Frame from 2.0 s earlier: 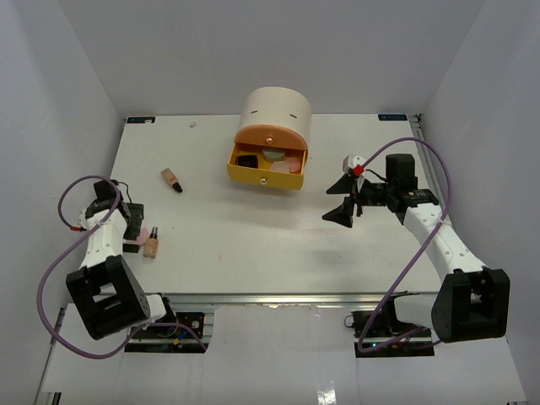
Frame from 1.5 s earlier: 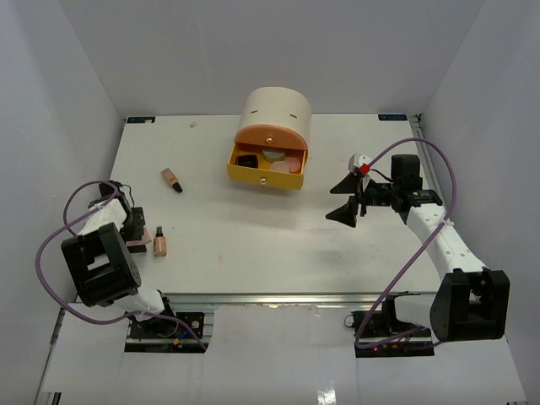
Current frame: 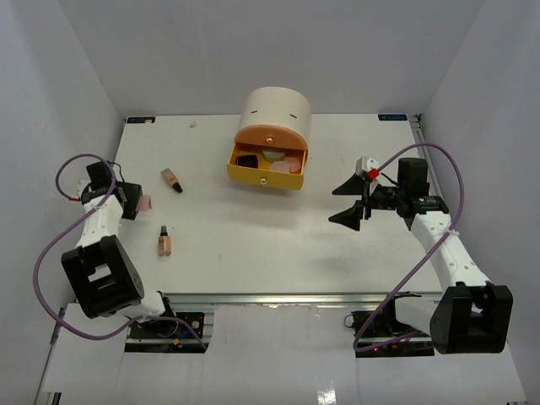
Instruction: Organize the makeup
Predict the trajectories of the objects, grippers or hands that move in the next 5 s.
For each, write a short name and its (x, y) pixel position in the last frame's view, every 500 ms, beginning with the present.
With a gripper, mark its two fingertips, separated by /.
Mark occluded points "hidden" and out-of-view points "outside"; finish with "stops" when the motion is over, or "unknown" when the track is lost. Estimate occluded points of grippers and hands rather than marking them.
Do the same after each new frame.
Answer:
pink rectangular makeup palette: (140, 202) (211, 157) (242, 146) (258, 158) (262, 161) (262, 161) (262, 161) (262, 161) (262, 161) (262, 161) hidden
foundation bottle with black pump: (165, 241) (157, 243) (148, 245) hidden (135, 247) (131, 248) (122, 249) (123, 251) (130, 252) stops
robot's left gripper: (137, 210)/(140, 194) (207, 160)/(215, 147) (237, 150)/(246, 137) (239, 152)/(253, 131) (171, 169)/(185, 150) (127, 233)/(140, 208) (105, 248)/(112, 229) (107, 262)/(111, 247) stops
robot's right gripper: (328, 217)/(332, 192) (328, 220)/(332, 195) (328, 221)/(332, 196) (328, 221)/(332, 196) (328, 221)/(331, 196) (326, 224)/(328, 198) (316, 230)/(315, 212) (316, 231)/(315, 212) (302, 242)/(298, 225) (267, 189)/(267, 184) (274, 170)/(278, 157)

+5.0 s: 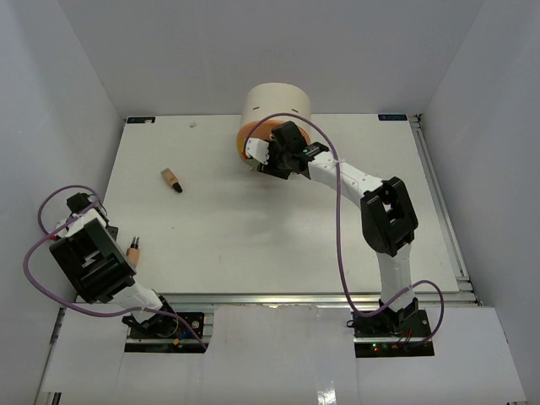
robot's left gripper: (109, 260)/(114, 244) (110, 258)/(115, 241) (114, 254)/(119, 237) (115, 252)/(120, 235) (116, 251)/(121, 234) (117, 250)/(122, 233) (117, 249)/(122, 233) stops
robot's right gripper: (274, 172)/(277, 158) (286, 196)/(277, 183) (276, 179)/(266, 170) (271, 173)/(268, 170) (273, 177)/(272, 176) (276, 181)/(265, 172) (280, 174)/(270, 166) (276, 170)/(272, 167) (278, 175)/(274, 172) (270, 204)/(268, 203) (258, 196)/(258, 181)

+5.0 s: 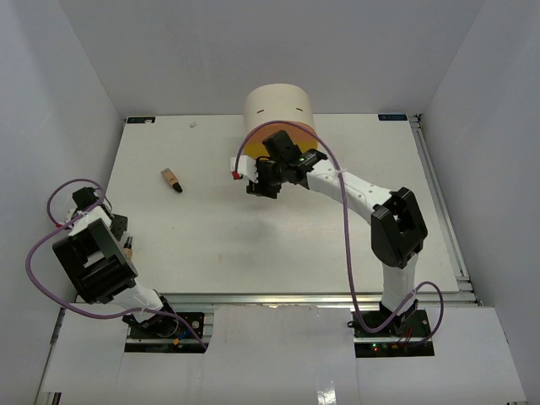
robot's right gripper: (258, 196)/(258, 181) (269, 189)/(287, 181) (272, 169)/(289, 165) (273, 172)/(289, 169) (273, 169)/(286, 167) (277, 168)/(283, 167) (278, 168)/(283, 167) (279, 174)/(284, 173) (278, 190)/(289, 187) (263, 204)/(276, 191) (259, 224)/(261, 205)

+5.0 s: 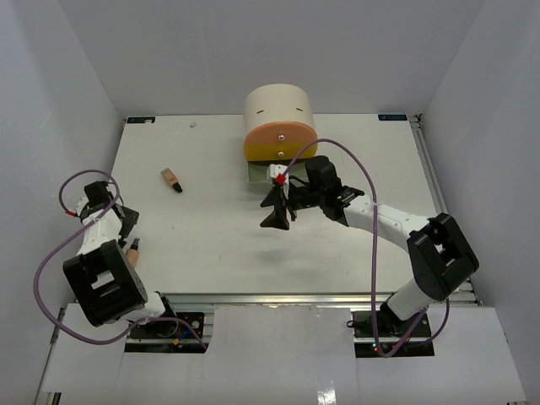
foundation bottle with black pump: (132, 254) (128, 253) (133, 255) (146, 261) (160, 265) (173, 269) (186, 273) (189, 274) (186, 277) (214, 249) (246, 217)
robot's left gripper: (124, 242)/(133, 224) (116, 251)/(125, 231) (121, 255)/(130, 236) (124, 253)/(132, 233) (131, 236)/(144, 216) (134, 234)/(147, 213) (123, 237)/(135, 212) (116, 238)/(128, 212) (118, 236)/(130, 210) (119, 236)/(130, 210) (141, 224)/(152, 202)
robot's right gripper: (260, 224)/(260, 205) (264, 230)/(261, 210) (268, 233)/(264, 213) (273, 234)/(270, 215) (283, 237)/(274, 209) (270, 285)/(244, 270) (211, 279)/(186, 266) (201, 276)/(178, 264) (199, 289)/(176, 279) (188, 281)/(178, 277) (229, 240)/(221, 231)

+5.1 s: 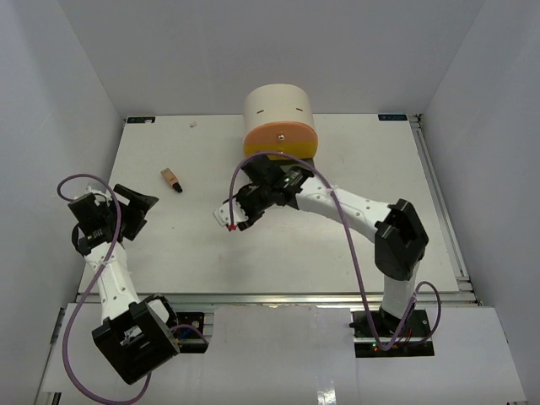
foundation bottle with black pump: (251, 213) (281, 169) (282, 166) (283, 166) (274, 167) stops
beige tube with black cap: (171, 180) (171, 180) (171, 180) (171, 180) (176, 180) (201, 180) (251, 173) (276, 175) (280, 176) (281, 180) (283, 180)
robot's left gripper: (145, 219)/(156, 199) (165, 211)/(176, 194) (166, 205)/(178, 188) (161, 190)/(177, 176) (163, 184)/(177, 176) (186, 184)/(194, 179) (257, 170)/(265, 177) (283, 158)/(287, 168) (283, 157)/(289, 174) (256, 135)/(271, 148) (192, 183)/(207, 183)
robot's right gripper: (236, 221)/(230, 211) (273, 176)/(273, 165) (274, 179)/(277, 158) (297, 200)/(306, 174) (303, 201)/(312, 175) (304, 205)/(312, 180) (312, 199)/(322, 174) (317, 199)/(327, 175) (318, 198)/(328, 174) (313, 215)/(313, 203) (286, 218)/(286, 217)

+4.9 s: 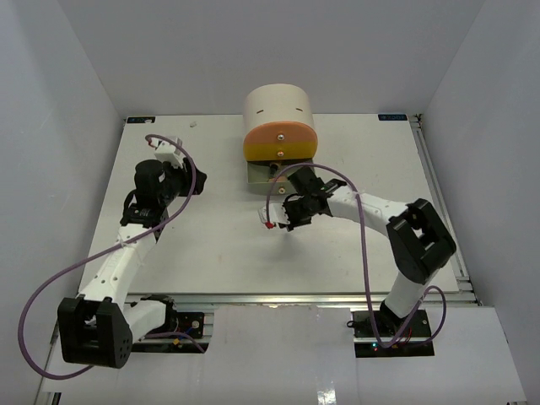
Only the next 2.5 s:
round cream drawer organizer: (280, 138) (281, 129) (282, 125) stops
robot's left gripper: (192, 174)/(206, 175) (191, 180)/(207, 181) (190, 180)/(211, 180) (198, 179)/(220, 183) (198, 181)/(220, 187) (198, 182)/(220, 188)
robot's right gripper: (287, 223)/(287, 222) (282, 193)/(282, 181) (279, 199)/(280, 175) (337, 172)/(358, 153) (369, 195)/(397, 187) (377, 191)/(406, 186)

